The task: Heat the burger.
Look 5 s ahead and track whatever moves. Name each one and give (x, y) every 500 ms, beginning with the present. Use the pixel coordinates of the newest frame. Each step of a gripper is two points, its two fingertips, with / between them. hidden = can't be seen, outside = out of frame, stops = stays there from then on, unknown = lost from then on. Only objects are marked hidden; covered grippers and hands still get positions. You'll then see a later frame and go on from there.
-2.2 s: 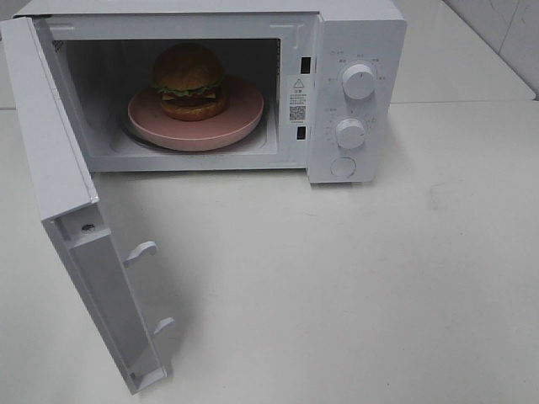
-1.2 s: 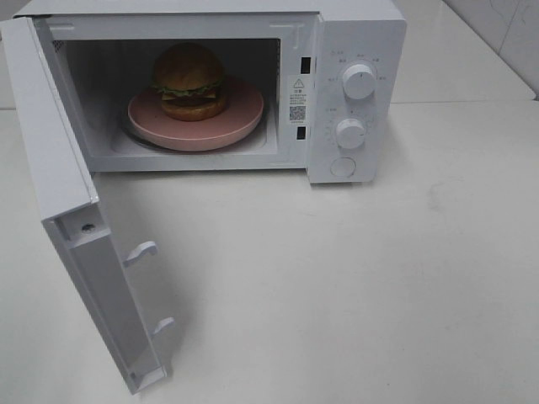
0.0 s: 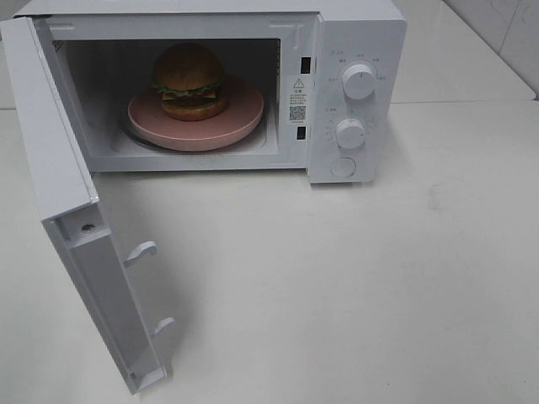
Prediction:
white microwave door: (79, 200) (79, 200) (79, 200) (79, 200) (79, 200) (79, 200) (79, 200) (79, 200) (116, 183) (140, 152) (164, 120)
left gripper: outside outside outside outside outside outside outside (21, 136)/(24, 146) (51, 125)/(56, 134) (105, 105)/(109, 113) (158, 85)/(163, 92)

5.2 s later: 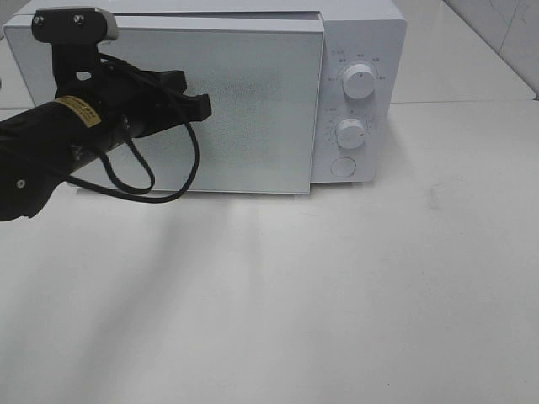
left gripper: (179, 77)/(184, 83) (215, 77)/(220, 83) (251, 77)/(256, 82) (228, 121)/(235, 123) (191, 176)/(198, 174) (136, 210)/(145, 204) outside outside outside outside outside

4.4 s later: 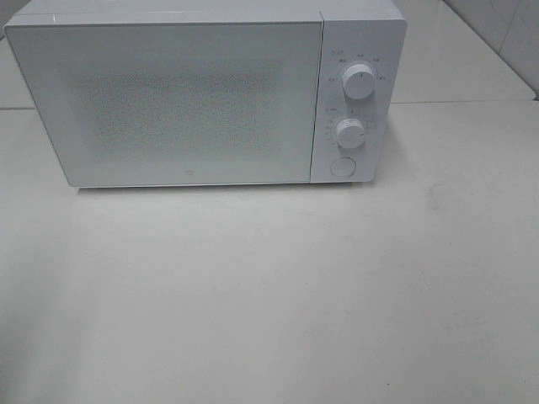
right gripper: outside outside outside outside outside outside outside outside (465, 110)/(471, 97) (421, 129)/(438, 120) (387, 147)/(426, 144)

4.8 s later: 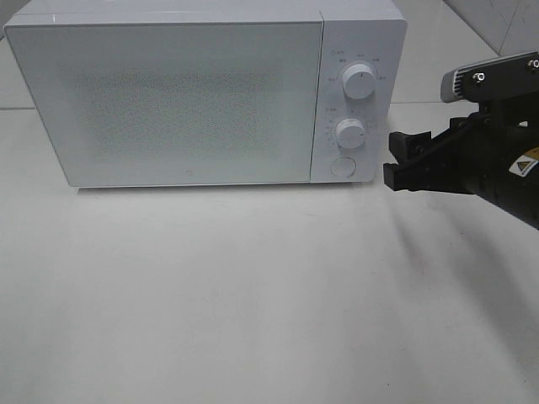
right gripper: (393, 141)/(425, 136) (376, 156)/(426, 157) (341, 134)/(388, 135) (332, 124)/(377, 126) (328, 129)/(371, 130) (332, 130)/(368, 131) (335, 131)/(364, 133) (337, 129)/(363, 135) (342, 123)/(358, 143) (350, 120)/(349, 146) (354, 120)/(345, 146)

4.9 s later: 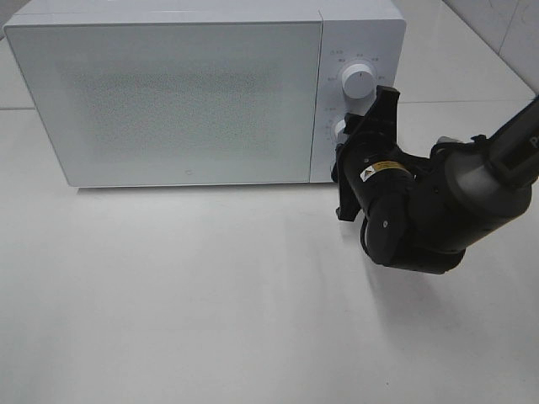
right gripper: (354, 120)/(345, 146) (354, 120)/(345, 146) (354, 120)/(345, 146) (349, 155)/(348, 166) (345, 190)/(351, 186) (340, 226)/(354, 206) (404, 254)/(408, 242) outside outside outside outside

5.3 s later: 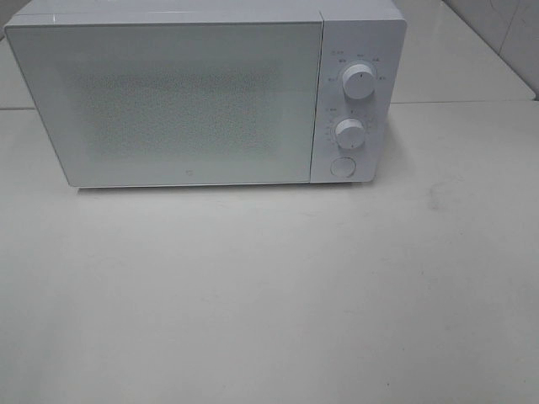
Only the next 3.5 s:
right gripper: outside outside outside (473, 113)/(477, 99) (442, 135)/(448, 124) (395, 167)/(401, 159) (369, 188)/(375, 182) (360, 202)/(366, 197)

